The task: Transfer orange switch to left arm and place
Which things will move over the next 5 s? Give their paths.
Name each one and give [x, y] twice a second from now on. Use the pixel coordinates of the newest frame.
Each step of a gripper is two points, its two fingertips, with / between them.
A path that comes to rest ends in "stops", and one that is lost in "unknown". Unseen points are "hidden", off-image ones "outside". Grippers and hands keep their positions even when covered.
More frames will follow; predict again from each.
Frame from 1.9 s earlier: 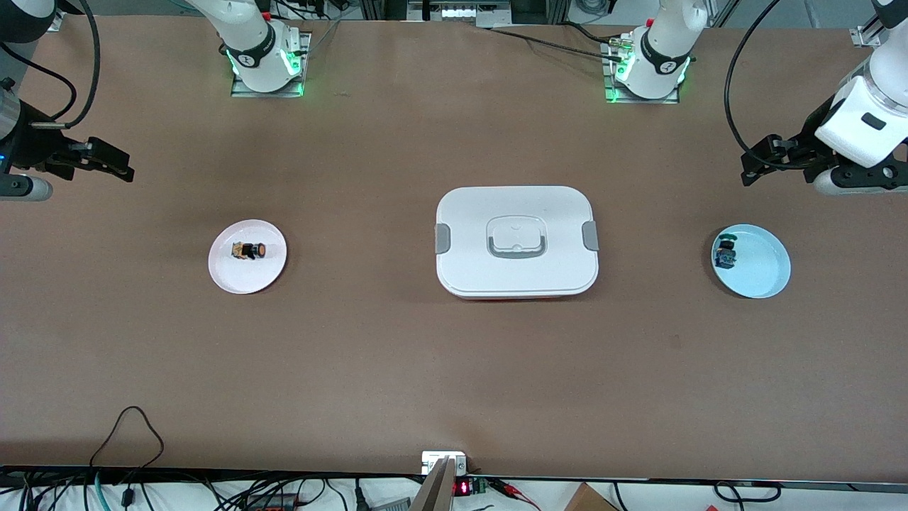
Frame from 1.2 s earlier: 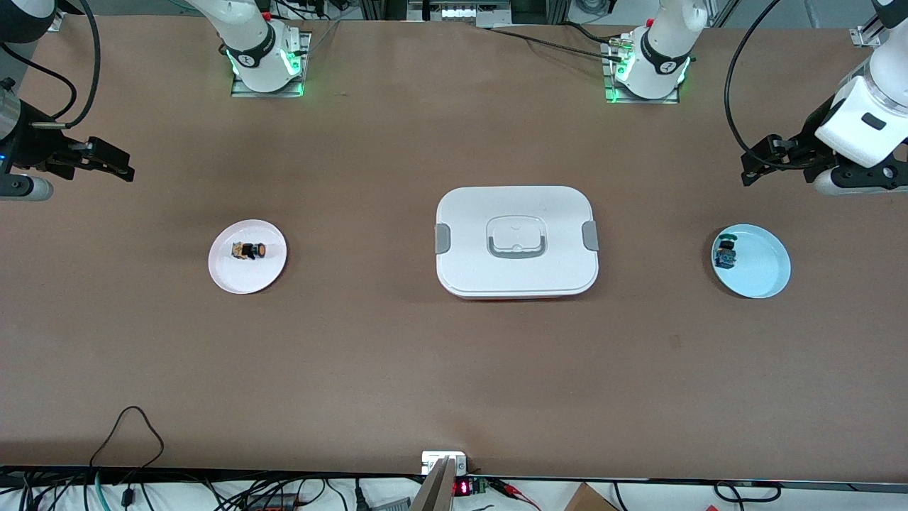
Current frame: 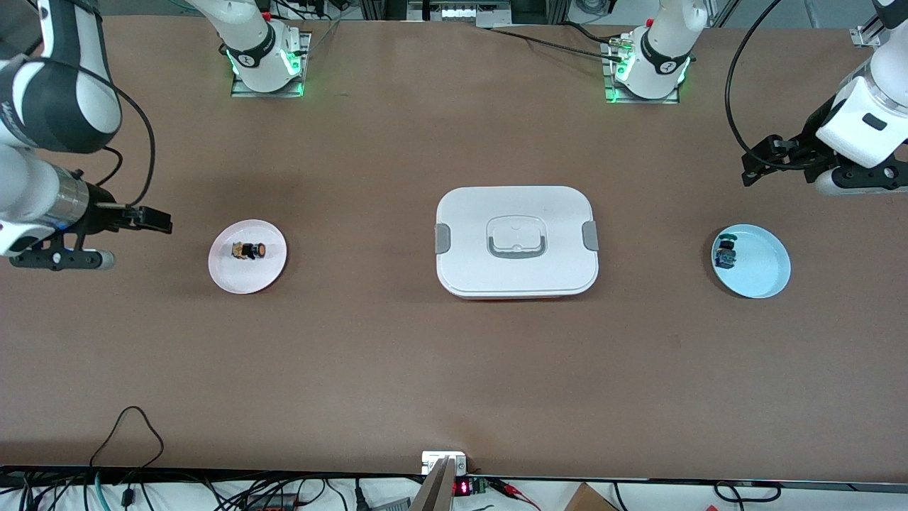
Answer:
robot's right gripper: [120, 227]/[168, 229] [151, 249]/[196, 249] [191, 255]/[232, 254] [210, 252]/[248, 250] [223, 247]/[260, 244] [229, 246]/[265, 245] [230, 246]/[266, 245] [231, 249]/[266, 247] [233, 250]/[265, 248] stops

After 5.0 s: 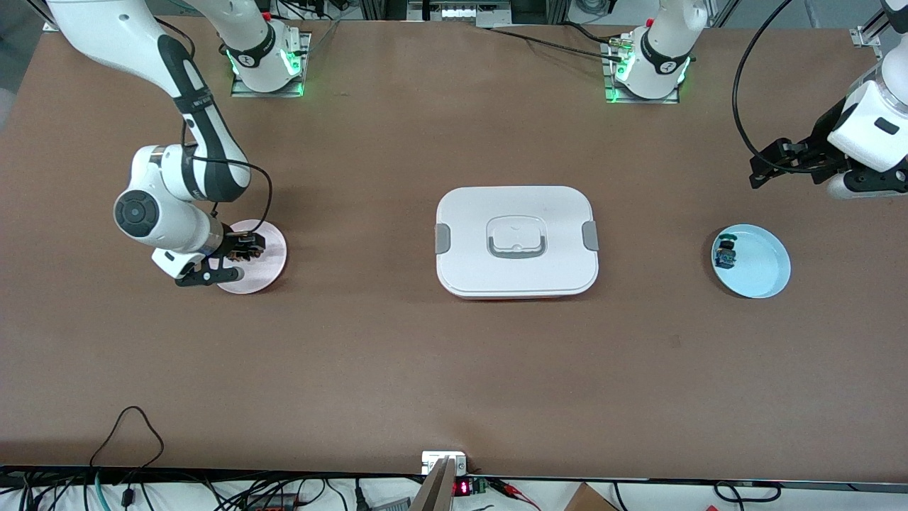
orange and black switch: [245, 251] [240, 251] [260, 248] [293, 238] [338, 219] [392, 198] [439, 186] [466, 181] [487, 168] [498, 162] [499, 162]
robot's left gripper: [754, 183]/[810, 179] [753, 183]/[810, 179] [752, 183]/[808, 179] [748, 182]/[804, 179] [726, 176]/[779, 175] [676, 151]/[719, 156] [634, 135]/[664, 145] [601, 133]/[611, 148] [536, 156]/[541, 169] [501, 152]/[507, 164] [503, 157]/[508, 172]
robot's right gripper: [230, 252]/[258, 249] [226, 254]/[255, 248] [250, 249]/[279, 238] [291, 245]/[316, 221] [340, 232]/[353, 197] [398, 212]/[399, 175] [449, 206]/[446, 167] [480, 196]/[477, 156] [500, 184]/[496, 142] [508, 182]/[504, 141] [507, 184]/[503, 144]

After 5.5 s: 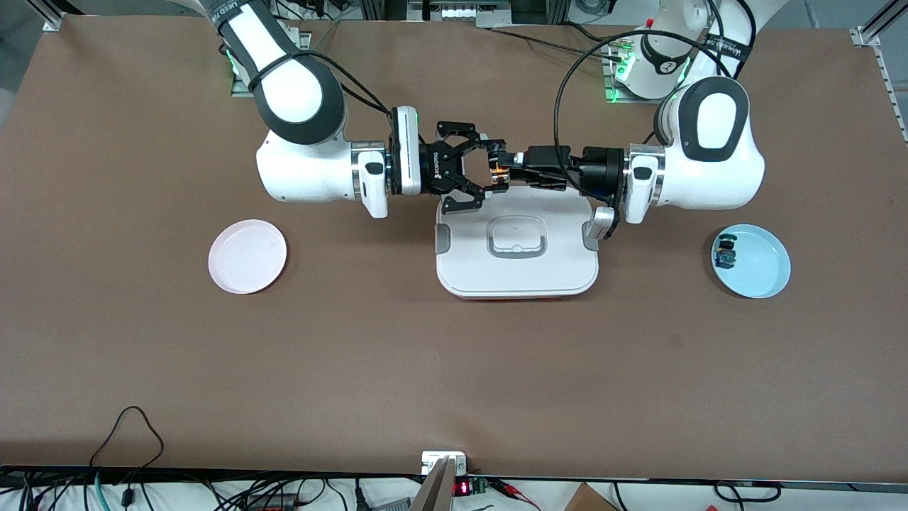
orange and black switch: [499, 162] [499, 162] [499, 163] [499, 164] [503, 166] [517, 171] [551, 175] [607, 182] hidden hidden hidden
robot's left gripper: [501, 161]/[504, 172] [500, 160]/[503, 172] [499, 162]/[501, 170] [500, 163]/[501, 171] [500, 163]/[501, 172] [505, 165]/[507, 175] [550, 166]/[557, 179] [603, 172]/[614, 186] [658, 186]/[672, 201] [706, 216]/[716, 234] [747, 239]/[752, 257]
robot's right gripper: [508, 185]/[504, 145] [508, 184]/[504, 144] [508, 185]/[504, 146] [506, 189]/[501, 140] [501, 195]/[497, 142] [457, 209]/[451, 155] [381, 216]/[370, 162] [339, 213]/[331, 163] [290, 227]/[305, 192] [237, 227]/[272, 210] [165, 225]/[213, 212]

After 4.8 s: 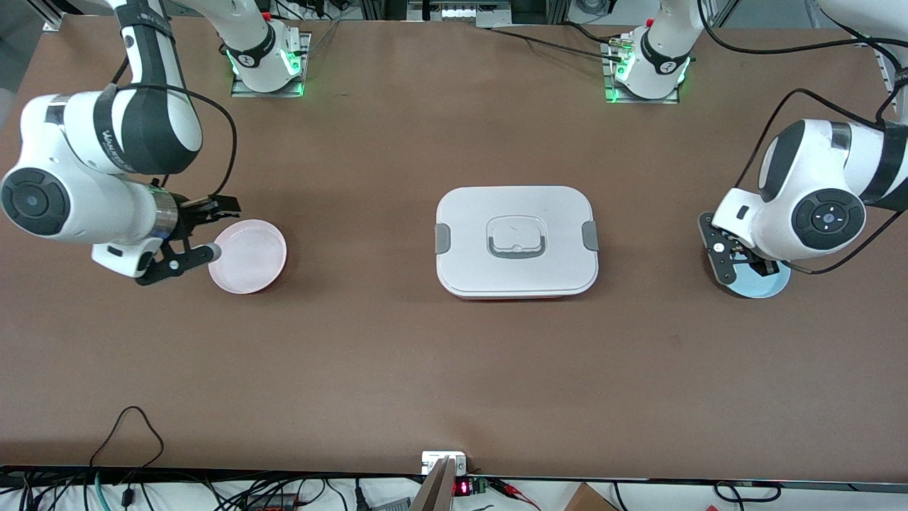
robot's left gripper: [738, 231]/[745, 250] [770, 254]/[774, 272] [779, 264]/[781, 281] [772, 259]/[773, 275] [759, 255]/[760, 271] [755, 254]/[756, 270] [756, 257]/[757, 273] [757, 256]/[758, 272] [758, 248]/[760, 279] [774, 242]/[779, 280] [760, 218]/[777, 256]
robot's right gripper: [188, 229]/[231, 213] [122, 229]/[175, 220] [87, 218]/[142, 215] [98, 204]/[150, 202] stops

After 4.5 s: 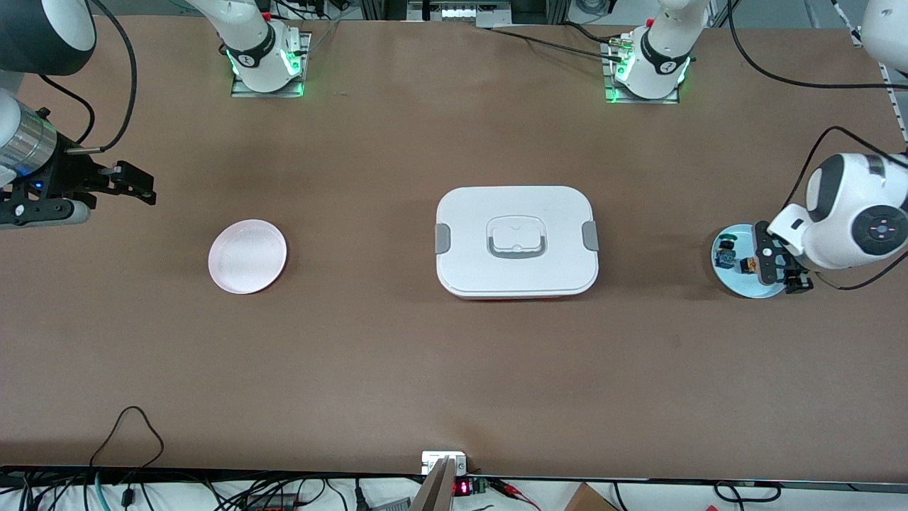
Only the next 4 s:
robot's left gripper: [774, 239]/[780, 278] [755, 217]/[774, 255] [731, 209]/[764, 244] [738, 201]/[793, 210] [755, 171]/[810, 172] [748, 171]/[804, 171] stops

